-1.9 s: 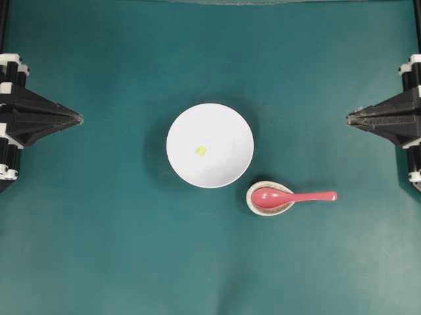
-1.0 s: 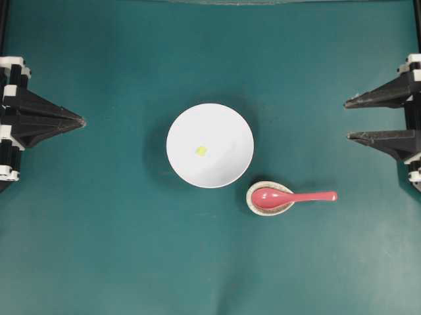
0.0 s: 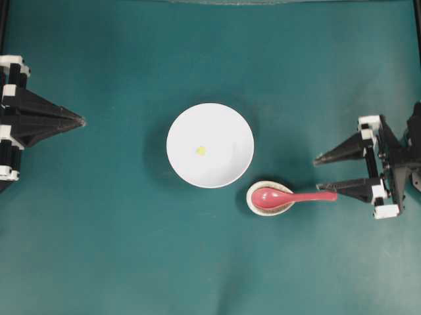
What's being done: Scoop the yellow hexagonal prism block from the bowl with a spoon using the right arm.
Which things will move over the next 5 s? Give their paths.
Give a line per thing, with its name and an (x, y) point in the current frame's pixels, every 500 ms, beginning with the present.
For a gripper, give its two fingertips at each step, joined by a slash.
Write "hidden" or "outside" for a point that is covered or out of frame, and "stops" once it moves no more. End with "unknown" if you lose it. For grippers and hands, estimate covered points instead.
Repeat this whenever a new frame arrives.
red spoon: (292, 198) (292, 198) (292, 198) (292, 198) (292, 198) (292, 198) (292, 198) (291, 198) (290, 199) (288, 196) (272, 176)
robot's right gripper: (326, 195)/(319, 154) (320, 206)/(315, 167) (316, 214)/(311, 177) (314, 217)/(309, 180) (313, 218)/(308, 181) (311, 216)/(307, 180) (310, 212)/(307, 183) (309, 210)/(306, 184) (307, 209)/(305, 186) (309, 207)/(306, 183) (290, 186)/(289, 162)

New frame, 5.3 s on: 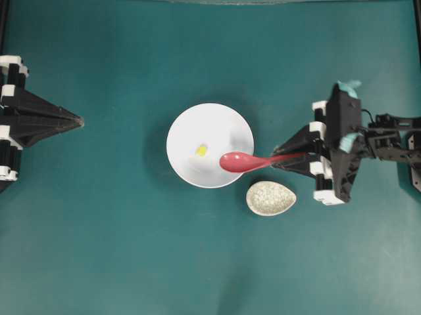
red spoon: (260, 161) (248, 156) (238, 151) (232, 152) (232, 150) (228, 149) (223, 146) (219, 143) (216, 140) (213, 138) (211, 137)
yellow hexagonal block: (201, 151) (201, 151) (201, 151) (201, 151) (201, 151) (199, 150) (195, 146) (191, 143) (187, 140) (185, 137) (183, 135)
robot's right gripper: (277, 172)/(278, 148) (270, 155)/(272, 133) (252, 158)/(254, 136) (246, 159)/(248, 137) (245, 155)/(248, 134) (240, 155)/(243, 134) (233, 153)/(235, 131) (229, 149)/(231, 128) (227, 147)/(230, 126) (225, 145)/(227, 124) (223, 144)/(226, 122)

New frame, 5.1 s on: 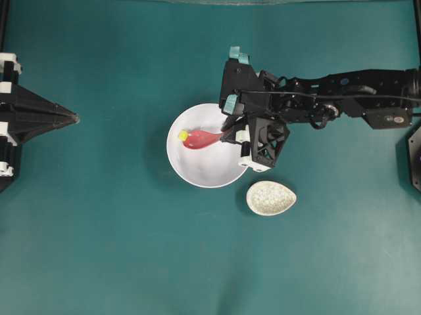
red spoon: (211, 136) (210, 135) (210, 134) (209, 133) (208, 132) (207, 132) (207, 130) (206, 128) (208, 122) (224, 109) (241, 97)
yellow hexagonal block: (183, 135) (181, 133) (181, 132) (180, 131) (179, 131) (179, 130) (180, 130) (180, 128) (179, 122) (194, 108) (211, 95)
robot's right gripper: (223, 144)/(226, 122) (223, 143)/(225, 120) (223, 142)/(225, 120) (221, 141)/(224, 119) (219, 139)/(222, 117) (219, 139)/(222, 117) (219, 138)/(222, 115) (219, 137)/(222, 114) (221, 132)/(224, 108) (236, 118)/(238, 92) (268, 107)/(271, 78)

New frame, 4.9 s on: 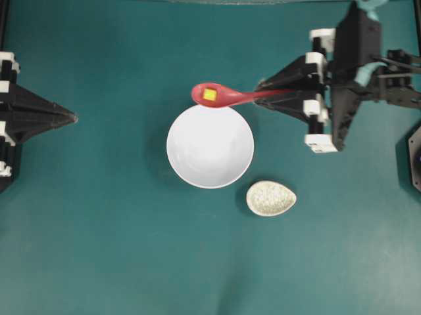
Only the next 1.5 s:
red spoon: (240, 96) (243, 99) (246, 102) (249, 105)
yellow hexagonal block: (210, 94) (213, 98) (216, 101) (218, 104)
robot's right gripper: (260, 109)/(262, 81) (273, 106)/(275, 77) (272, 109)/(274, 80) (269, 119)/(270, 90)

